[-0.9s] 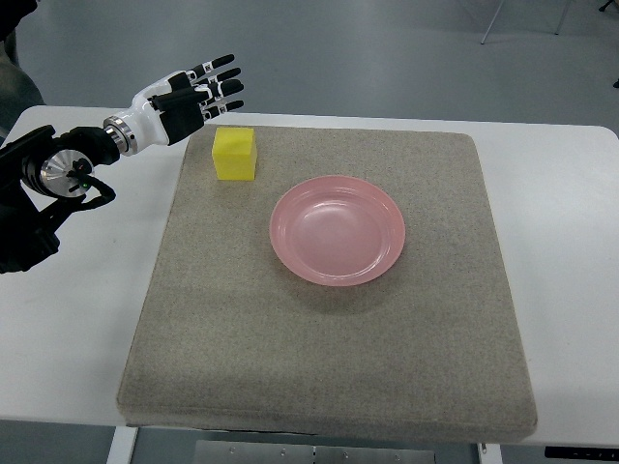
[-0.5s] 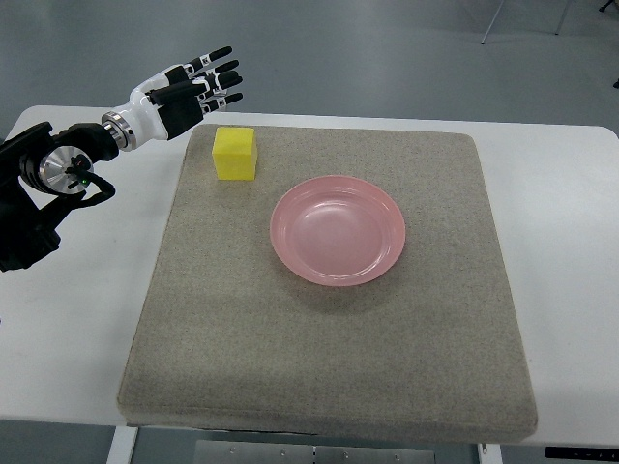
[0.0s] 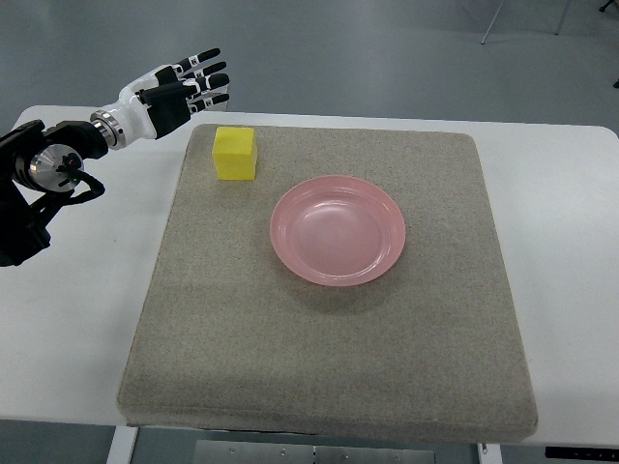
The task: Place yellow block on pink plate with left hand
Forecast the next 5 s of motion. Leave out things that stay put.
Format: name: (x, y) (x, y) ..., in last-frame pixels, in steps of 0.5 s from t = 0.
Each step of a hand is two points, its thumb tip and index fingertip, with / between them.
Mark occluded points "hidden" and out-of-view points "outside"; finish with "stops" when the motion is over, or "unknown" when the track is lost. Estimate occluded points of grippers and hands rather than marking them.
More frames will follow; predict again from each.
yellow block: (235, 154) (235, 154) (235, 154) (235, 154) (235, 154) (242, 145) (251, 136) (307, 161) (336, 194) (346, 210) (346, 212)
black and white robot hand: (228, 78)/(220, 51) (232, 123)/(228, 69) (222, 147)/(233, 88) (231, 166)/(249, 107) (241, 175)/(258, 124) (251, 166)/(265, 126) (261, 155)/(273, 126) (312, 182)/(333, 151) (339, 216)/(363, 185) (344, 233)/(380, 191) (337, 210)/(378, 150)

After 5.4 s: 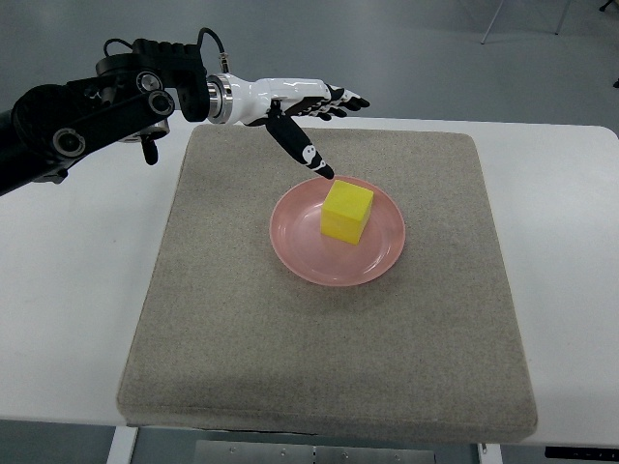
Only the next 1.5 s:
black and white robot hand: (333, 178)/(369, 104) (269, 114)/(275, 65) (231, 88)/(225, 63) (217, 87)/(210, 73)

